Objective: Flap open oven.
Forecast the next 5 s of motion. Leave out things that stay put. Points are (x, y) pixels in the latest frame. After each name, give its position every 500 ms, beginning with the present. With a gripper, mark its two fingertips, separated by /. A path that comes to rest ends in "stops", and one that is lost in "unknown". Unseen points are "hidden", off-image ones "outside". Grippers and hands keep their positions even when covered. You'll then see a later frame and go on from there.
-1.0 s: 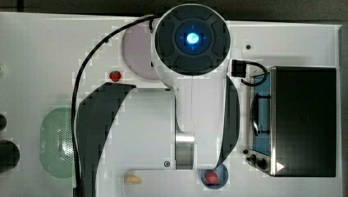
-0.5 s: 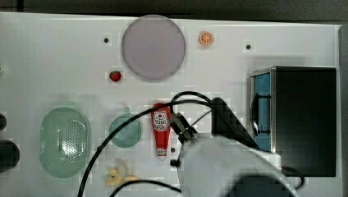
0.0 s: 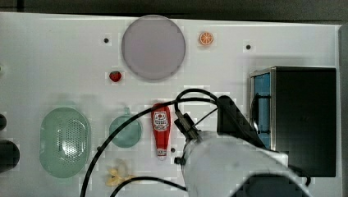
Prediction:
blue toaster oven door: (262, 113) (262, 113) (262, 113) (262, 113) (262, 113) (262, 113) (262, 113) (261, 113) (250, 113) (240, 113) (233, 113)
gripper: (203, 150)/(190, 132) (203, 139)/(196, 129) (234, 129)/(225, 121) (265, 120)/(255, 117) (275, 125)/(265, 123) (272, 123)/(263, 121) (271, 120)/(263, 118) (263, 117)/(254, 117) (243, 112)/(235, 113) (224, 112)/(217, 113) (217, 116)/(210, 117)

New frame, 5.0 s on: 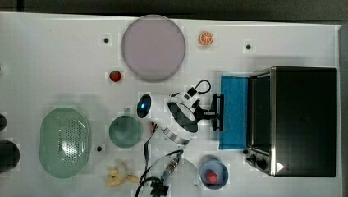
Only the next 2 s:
gripper: (217, 117)/(210, 117) (213, 116)/(207, 116) (204, 110)/(198, 106) (212, 103)/(205, 95) (221, 119)/(213, 108)

